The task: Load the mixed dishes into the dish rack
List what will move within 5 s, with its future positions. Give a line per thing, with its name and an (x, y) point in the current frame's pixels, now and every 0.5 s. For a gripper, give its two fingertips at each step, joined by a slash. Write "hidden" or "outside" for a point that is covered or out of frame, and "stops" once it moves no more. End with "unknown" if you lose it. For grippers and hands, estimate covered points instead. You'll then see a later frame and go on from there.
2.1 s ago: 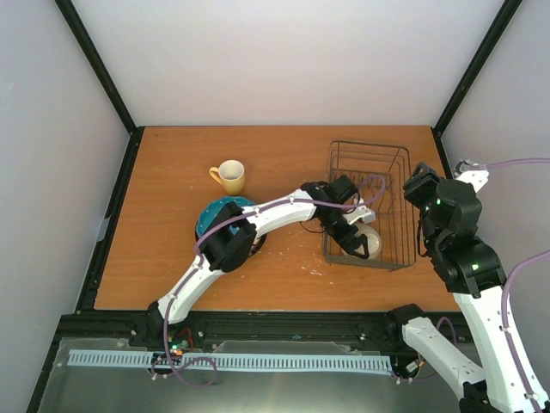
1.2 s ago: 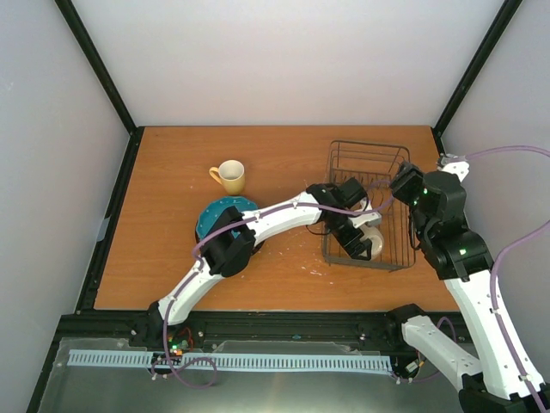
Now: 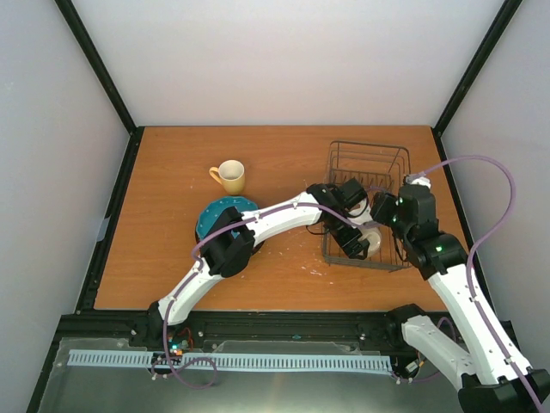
beige bowl: (363, 242) (365, 242) (363, 238) (361, 231) (351, 225) (345, 222) stops
robot's left gripper: (348, 239)/(365, 260) (351, 236)/(366, 259) (348, 233)/(364, 256) (342, 228)/(359, 252) (330, 214)/(348, 240) (301, 197)/(308, 210) (300, 193)/(305, 207) (291, 194)/(297, 206) (271, 189)/(278, 201) (262, 186)/(272, 196) (228, 164)/(236, 168)
robot's right gripper: (378, 195)/(394, 202) (390, 204)/(408, 214) (387, 204)/(406, 214) (382, 204)/(401, 214) (376, 200)/(395, 210) (340, 182)/(356, 186) (341, 181)/(359, 183) (325, 172)/(341, 172) (310, 159)/(323, 158) (304, 140)/(316, 139) (318, 124)/(331, 123)

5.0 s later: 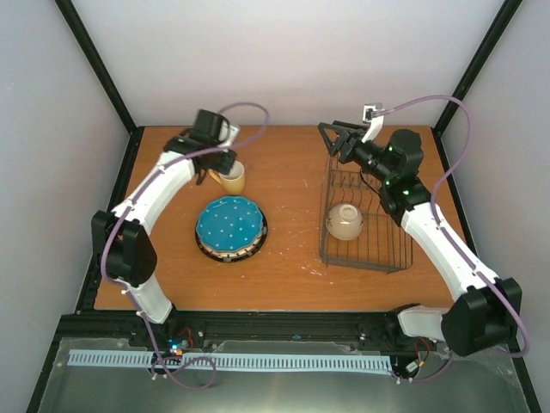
yellow mug: (229, 176) (229, 176) (229, 176) (232, 177) (238, 170) (242, 134) (239, 138) (227, 138) (229, 143) (228, 147) (226, 150)
robot's left gripper: (221, 158)/(229, 161) (211, 149)/(216, 151) (217, 156)/(226, 159) (226, 166)/(231, 168) (231, 167)/(232, 168) (223, 120)/(223, 120) (224, 137)/(224, 136) (216, 139)/(215, 138) (220, 148)/(220, 147) (220, 157)/(220, 157) (220, 157)/(219, 156)
robot's right gripper: (320, 125)/(333, 124) (323, 153)/(339, 152) (318, 158)/(334, 157) (318, 158)/(333, 157) (317, 161)/(333, 160) (326, 163)/(330, 168) (274, 190)/(272, 185) (263, 188)/(262, 179) (244, 183)/(244, 169) (233, 175)/(233, 162) (226, 168)/(226, 167)

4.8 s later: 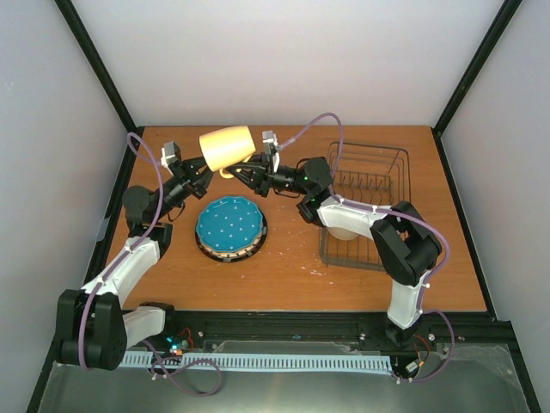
yellow mug: (228, 150) (231, 152) (294, 158) (357, 184) hidden hidden hidden (378, 238) stops
robot's left gripper: (219, 157)/(219, 156) (224, 164)/(216, 147) (182, 138)/(199, 129) (168, 153)/(196, 145) (166, 164)/(194, 157) (163, 166)/(191, 159) (159, 167)/(189, 159) (156, 168)/(187, 160) (156, 169)/(187, 162) (169, 173)/(187, 170) (181, 193)/(193, 189)
robot's right gripper: (226, 168)/(226, 167) (229, 174)/(230, 172) (282, 159)/(285, 158) (363, 206)/(366, 206) (380, 239)/(384, 239) (383, 244)/(386, 245) (380, 246)/(383, 247) (381, 253)/(384, 254) (373, 254)/(388, 257) (367, 202)/(382, 205) (275, 207)/(286, 204)

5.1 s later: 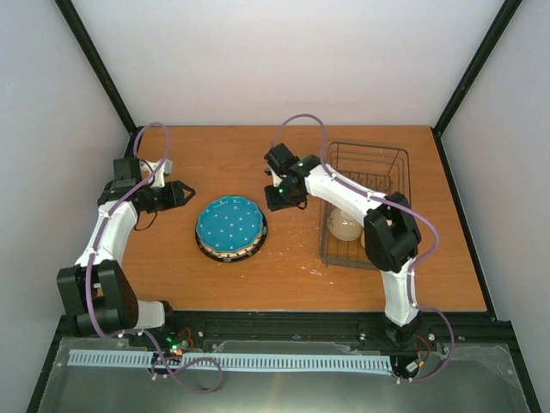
blue polka-dot plate: (229, 224) (229, 224) (228, 227) (235, 214) (239, 196) (233, 192) (231, 183) (227, 180) (227, 177) (222, 186) (246, 178)
robot's left gripper: (182, 196)/(194, 192) (182, 197)/(194, 193) (182, 197)/(194, 193) (181, 197)/(199, 192) (192, 197)/(206, 192) (215, 193)/(221, 190) (211, 172)/(214, 171) (206, 174)/(209, 171) (206, 175)/(209, 172) (202, 188)/(205, 184) (189, 177)/(209, 165)
robot's right gripper: (268, 207)/(280, 205) (254, 220)/(265, 217) (255, 217)/(256, 217) (257, 205)/(258, 205) (271, 176)/(272, 176) (260, 183)/(261, 183) (254, 192)/(269, 180) (250, 214)/(260, 195) (231, 210)/(238, 191) (224, 204)/(225, 200) (238, 200)/(240, 195)

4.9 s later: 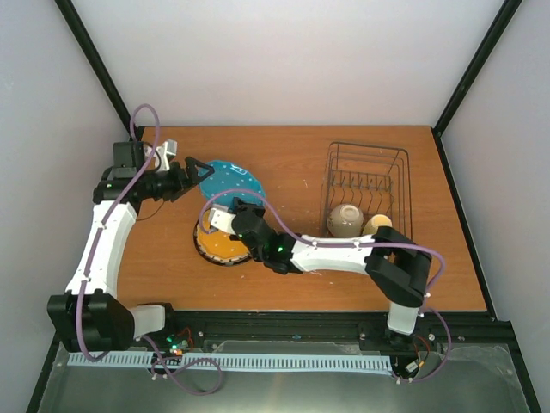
blue polka-dot plate: (231, 186) (341, 129) (361, 169) (348, 181) (353, 176) (347, 177) (345, 181) stops
robot's left gripper: (195, 184)/(213, 170) (167, 165)/(193, 153) (170, 175)/(196, 163) (170, 175)/(195, 163) (170, 175)/(195, 163) (170, 176)/(194, 164) (173, 183)/(198, 171) (173, 184)/(198, 173) (183, 208)/(203, 197) (192, 224)/(206, 216) (199, 229)/(207, 225)
robot's right gripper: (233, 203)/(235, 198) (329, 147)/(336, 146) (353, 170)/(359, 171) (343, 181)/(348, 182) (349, 175)/(354, 177) (343, 177)/(348, 178) (337, 181)/(345, 183) (333, 172)/(347, 174) (361, 153)/(381, 156) (356, 152)/(375, 155) (354, 151)/(372, 154)

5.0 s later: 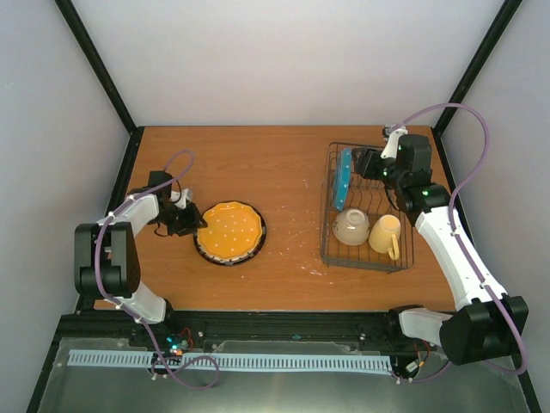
orange polka-dot plate: (229, 231) (232, 228) (232, 197) (231, 190) (231, 187) (235, 188) (242, 185) (382, 119) (381, 177) (374, 176) (368, 176)
robot's left gripper: (199, 229)/(207, 225) (203, 230)/(204, 229) (202, 199)/(203, 199) (199, 192)/(200, 192) (199, 189)/(200, 188) (199, 191)/(200, 190) (185, 195)/(209, 185) (157, 167)/(188, 160) (164, 173)/(193, 165) stops
robot's right gripper: (354, 151)/(372, 154) (353, 150)/(372, 153) (296, 169)/(315, 157) (259, 244)/(264, 220) (251, 232)/(252, 212) (235, 207)/(235, 203) (242, 201)/(242, 197) (358, 131)/(365, 130) (379, 172)/(384, 174) (367, 175)/(372, 177) (364, 170)/(369, 171)

